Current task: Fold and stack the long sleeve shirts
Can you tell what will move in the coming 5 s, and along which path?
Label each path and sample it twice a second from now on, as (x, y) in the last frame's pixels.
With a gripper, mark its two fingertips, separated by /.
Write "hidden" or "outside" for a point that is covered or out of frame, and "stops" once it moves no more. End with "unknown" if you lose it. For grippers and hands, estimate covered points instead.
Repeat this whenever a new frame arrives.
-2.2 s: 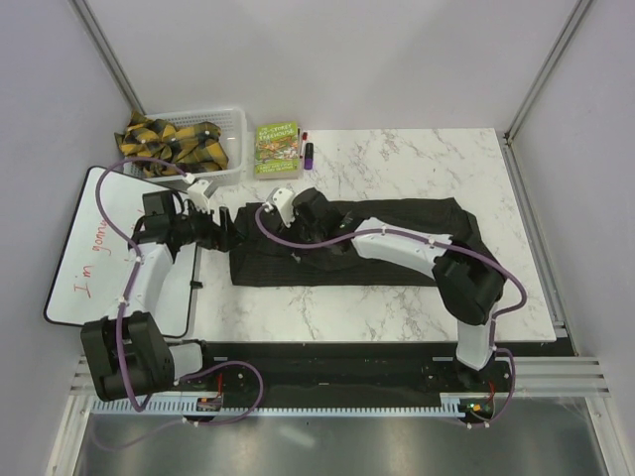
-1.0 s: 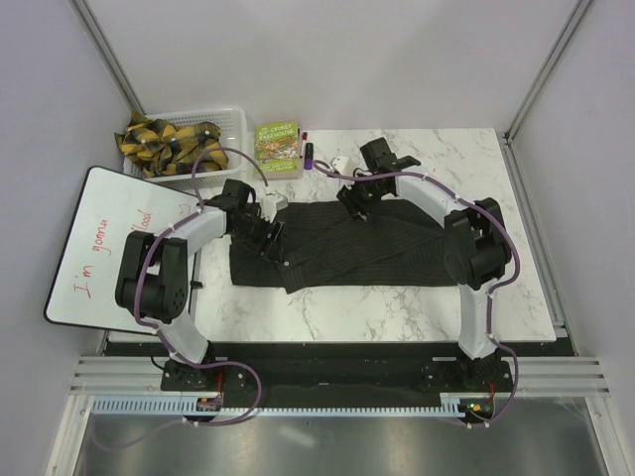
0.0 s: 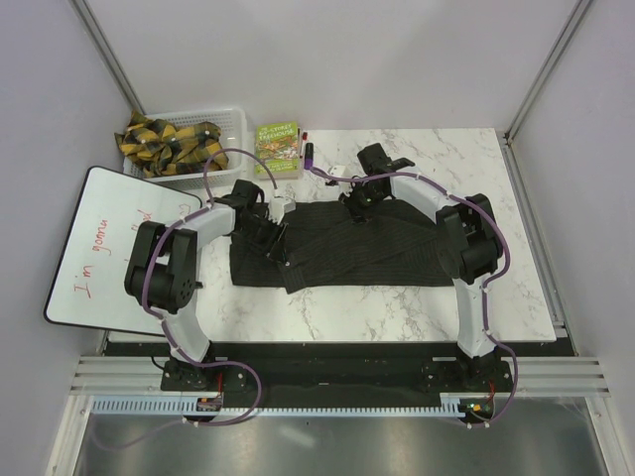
dark pinstriped long sleeve shirt: (352, 244) (352, 244) (352, 243) (352, 243) (352, 243) (352, 243) (352, 243) (352, 243) (352, 243) (354, 227) (363, 223)
robot's left gripper: (281, 258)/(286, 261) (283, 257)/(284, 257) (286, 247)/(286, 247) (288, 242)/(288, 242) (287, 242)/(287, 242) (287, 242)/(287, 242) (286, 228)/(286, 228) (271, 229)/(272, 229) (266, 222)/(273, 227) (266, 228)/(278, 239) (285, 237)/(289, 247)
robot's right gripper: (353, 223)/(354, 222) (353, 222)/(353, 222) (356, 212)/(360, 203) (351, 216)/(355, 205) (344, 228)/(348, 216) (348, 224)/(348, 224) (354, 209)/(354, 209) (381, 205)/(388, 194) (405, 237)/(408, 234) (419, 203)/(424, 198) (422, 161)/(437, 150)

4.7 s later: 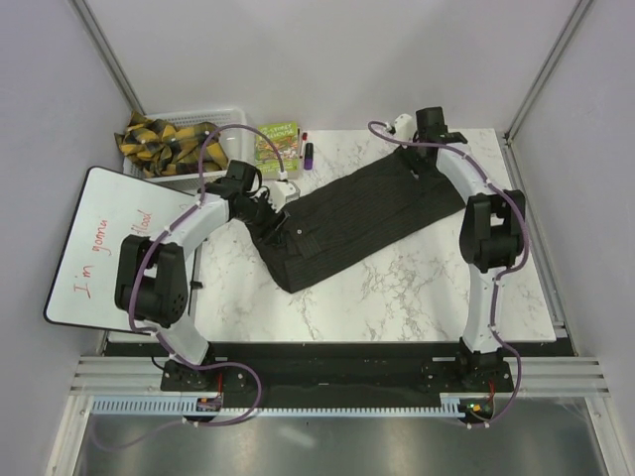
dark pinstriped long sleeve shirt: (355, 217) (372, 238) (388, 263) (383, 255) (371, 236) (371, 235) (371, 235) (371, 235) (368, 244) (364, 253) (363, 239)
robot's left gripper: (273, 230)/(281, 242) (296, 251)/(299, 262) (344, 294)/(346, 312) (275, 235)/(289, 249) (270, 218)/(288, 241) (310, 260)/(307, 296) (320, 308)/(311, 334) (333, 298)/(324, 320) (332, 312)/(332, 312) (325, 336)/(325, 336) (327, 289)/(327, 289)
robot's right gripper: (415, 172)/(427, 161) (432, 171)/(447, 163) (433, 201)/(441, 198) (389, 192)/(392, 190) (393, 174)/(405, 165) (409, 239)/(418, 204) (426, 334)/(417, 308) (413, 324)/(404, 306) (407, 317)/(407, 317) (416, 326)/(416, 326) (405, 285)/(405, 285)

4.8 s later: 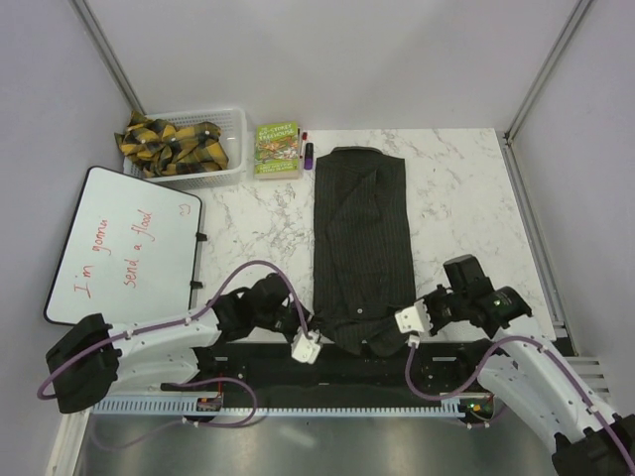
dark pinstriped long sleeve shirt: (363, 252) (362, 217) (361, 211) (360, 209) (360, 209) (360, 209) (360, 209) (360, 209) (359, 208) (355, 234) (355, 234)
robot's left gripper: (324, 323)/(324, 323) (334, 221)/(334, 221) (326, 212)/(326, 217) (291, 174)/(300, 185) (308, 203)/(318, 212) (307, 201)/(317, 210) (307, 200)/(317, 209) (324, 209)/(329, 214) (320, 217)/(325, 219) (309, 238)/(317, 242) (312, 287)/(311, 310)
robot's right gripper: (412, 308)/(412, 308) (400, 233)/(400, 233) (391, 220)/(391, 217) (418, 187)/(428, 174) (381, 243)/(384, 241) (370, 223)/(374, 221) (366, 210)/(372, 208) (375, 207)/(383, 202) (372, 219)/(379, 216) (368, 251)/(377, 247) (349, 246)/(354, 242)

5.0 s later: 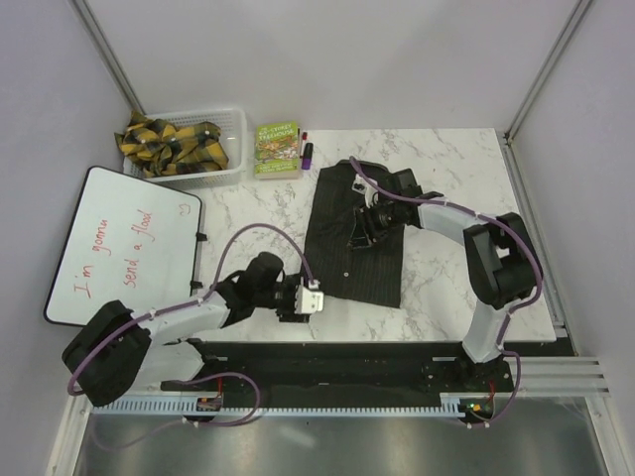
dark pinstriped long sleeve shirt: (355, 234) (354, 234) (352, 234) (348, 270) (347, 275) (343, 266) (338, 297) (335, 304) (335, 303) stops
robot's left gripper: (312, 287)/(311, 311) (337, 291)/(332, 311) (343, 291)/(343, 291) (340, 327)/(340, 327) (347, 281)/(347, 281) (342, 246)/(342, 246) (341, 281)/(341, 281) (338, 276)/(336, 286) (339, 258)/(337, 273) (338, 268)/(334, 284) (338, 270)/(338, 270)
robot's right gripper: (349, 246)/(354, 242) (347, 250)/(351, 247) (345, 250)/(349, 246) (341, 250)/(348, 244) (349, 226)/(355, 221) (347, 236)/(350, 234) (346, 265)/(349, 262) (351, 261)/(356, 256) (348, 246)/(353, 240) (348, 250)/(351, 246) (349, 250)/(350, 250)

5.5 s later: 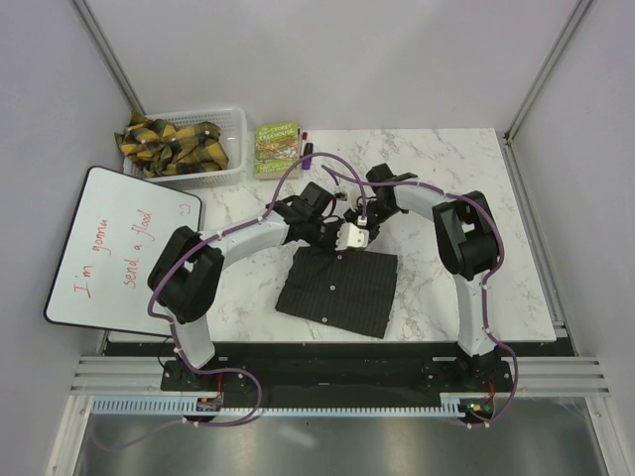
dark pinstriped long sleeve shirt: (338, 290) (341, 284) (338, 281) (337, 277) (338, 275) (341, 266) (344, 258) (346, 250) (346, 250) (349, 249) (365, 254)
robot's left gripper: (339, 252)/(339, 252) (344, 245)/(344, 245) (338, 231)/(338, 244) (300, 208)/(311, 222) (314, 245)/(324, 245) (310, 223)/(320, 221) (343, 266)/(353, 263) (320, 280)/(331, 268) (327, 213)/(337, 207) (316, 229)/(327, 219) (300, 255)/(313, 247)
robot's right gripper: (349, 251)/(349, 251) (348, 251)/(348, 251) (347, 246)/(347, 246) (352, 200)/(365, 189) (357, 257)/(368, 254) (360, 218)/(372, 216) (341, 244)/(350, 243) (359, 262)/(365, 273) (357, 216)/(367, 219) (354, 209)/(368, 212) (325, 222)/(339, 210)

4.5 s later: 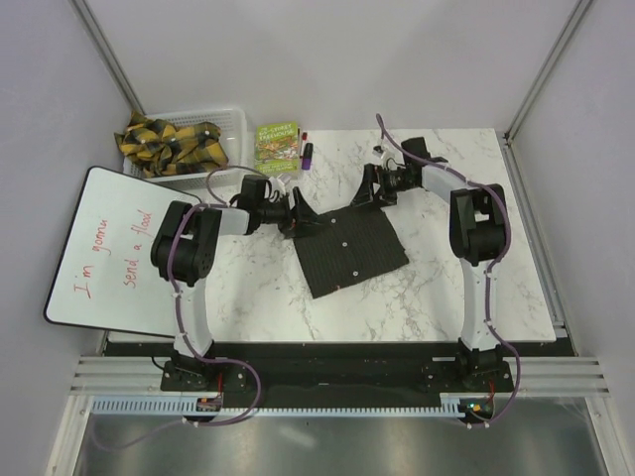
dark pinstriped long sleeve shirt: (349, 249) (365, 254) (367, 254) (379, 254) (386, 251) (386, 251) (387, 251) (371, 245) (325, 203) hidden hidden
robot's left gripper: (314, 233)/(325, 224) (297, 252)/(310, 244) (290, 250)/(305, 241) (306, 259)/(321, 249) (337, 255)/(351, 244) (349, 251)/(360, 240) (359, 248)/(367, 239) (345, 244)/(345, 244) (311, 173)/(311, 173) (327, 219)/(327, 219) (359, 260)/(364, 274)
robot's right gripper: (352, 206)/(367, 208) (327, 222)/(341, 210) (341, 252)/(349, 244) (389, 279)/(391, 269) (406, 238)/(415, 229) (407, 242)/(417, 235) (407, 243)/(417, 235) (399, 244)/(410, 236) (410, 230)/(424, 224) (418, 233)/(432, 229) (416, 245)/(431, 243)

